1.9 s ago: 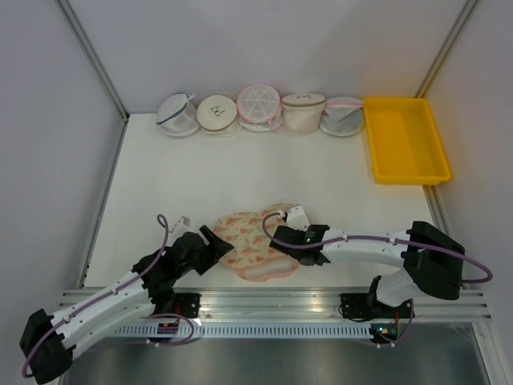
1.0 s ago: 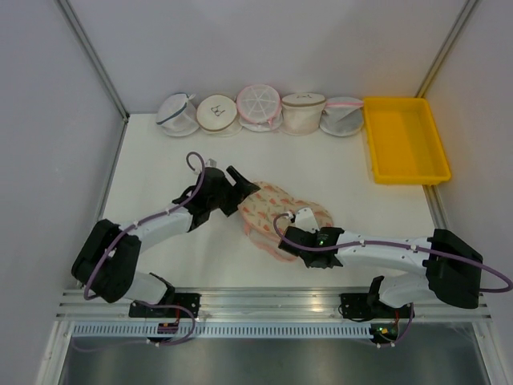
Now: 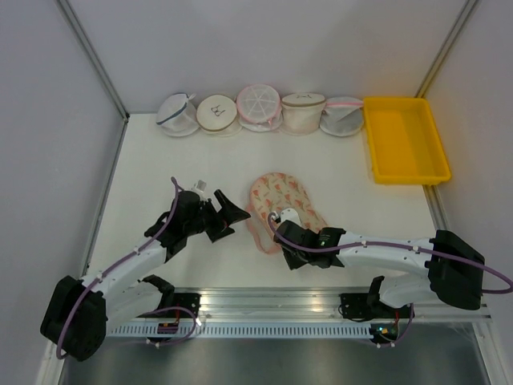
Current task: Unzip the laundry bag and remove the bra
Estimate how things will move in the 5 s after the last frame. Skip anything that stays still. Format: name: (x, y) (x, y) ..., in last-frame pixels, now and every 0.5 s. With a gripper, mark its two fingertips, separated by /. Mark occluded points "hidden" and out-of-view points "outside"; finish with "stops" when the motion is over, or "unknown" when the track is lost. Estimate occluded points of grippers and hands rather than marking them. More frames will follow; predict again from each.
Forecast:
peach floral laundry bag: (287, 217) (280, 221) (280, 222) (280, 222) (278, 216) (280, 211) (273, 211) (268, 213) (264, 214) (273, 225) (273, 232)
robot's left gripper: (234, 229)/(248, 215) (245, 249)/(261, 234) (262, 243)/(277, 227) (271, 239)/(273, 237) (267, 236)/(267, 236) (264, 226)/(264, 226) (258, 230)/(258, 230) (256, 236)/(256, 236) (255, 237)/(255, 237) (249, 240)/(258, 237) (235, 244)/(251, 239)
robot's right gripper: (289, 259)/(289, 259) (273, 262)/(273, 262) (270, 263)/(270, 263) (270, 263)/(270, 263) (280, 259)/(280, 259) (289, 259)/(289, 259) (302, 254)/(302, 254) (309, 246)/(309, 246) (311, 233)/(311, 233) (313, 229)/(325, 227) (294, 236)/(309, 232)

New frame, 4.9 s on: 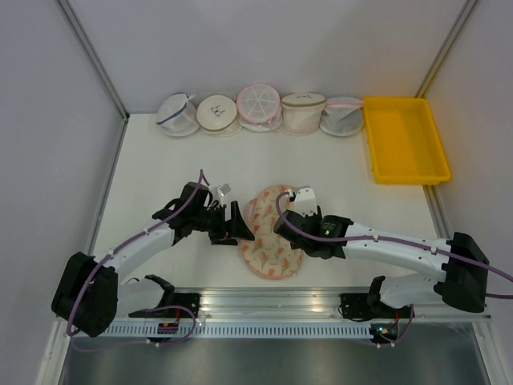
peach floral laundry bag: (273, 232) (274, 231) (277, 231) (277, 231) (287, 229) (285, 229) (300, 225) (312, 223) stops
pale mint green bra: hidden hidden hidden hidden hidden (285, 229) (292, 229) stops
robot's left gripper: (238, 243)/(253, 238) (212, 241)/(228, 234) (208, 249)/(225, 240) stops
robot's right gripper: (297, 235)/(312, 231) (259, 238)/(273, 233) (234, 236)/(242, 233) (245, 237)/(250, 235) (258, 233)/(258, 233) (314, 221)/(314, 221) (352, 219)/(352, 219) (356, 203)/(375, 211) (304, 213)/(323, 213) (289, 218)/(306, 217) (292, 224)/(308, 223)

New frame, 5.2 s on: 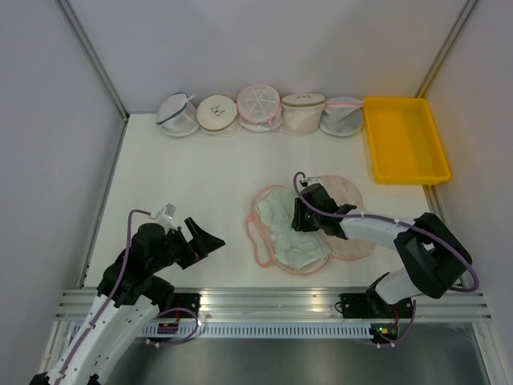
pale mint green bra: (293, 229) (291, 219) (307, 176) (354, 135) (402, 129) (401, 135) (393, 138) stops
robot's right gripper: (293, 225)/(300, 224) (296, 219)/(296, 219) (307, 174)/(307, 174) (375, 116)/(375, 116) (419, 114)/(419, 114) (412, 117)/(412, 117) (398, 122)/(415, 132) (383, 103)/(407, 113) (345, 204)/(370, 214) (357, 212)/(379, 228) (367, 213)/(388, 229)

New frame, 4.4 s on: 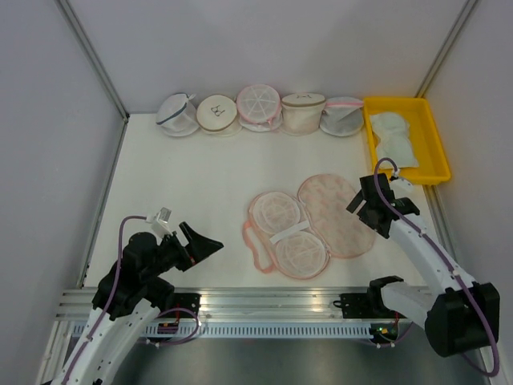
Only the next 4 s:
peach floral laundry bag: (310, 225) (310, 226) (309, 226) (302, 226) (289, 230) (275, 236) stops
robot's left gripper: (208, 253)/(221, 244) (207, 254)/(220, 245) (207, 254)/(220, 245) (207, 254)/(220, 246) (207, 254)/(220, 246) (207, 255)/(219, 246) (205, 256)/(218, 247) (203, 244)/(214, 241) (206, 234)/(218, 236)
robot's right gripper: (356, 211)/(379, 228) (365, 212)/(386, 228) (365, 217)/(379, 228) (362, 218)/(362, 218) (327, 195)/(327, 195) (268, 243)/(268, 243) (252, 248)/(270, 236) (268, 237)/(286, 225) (286, 234)/(305, 224)

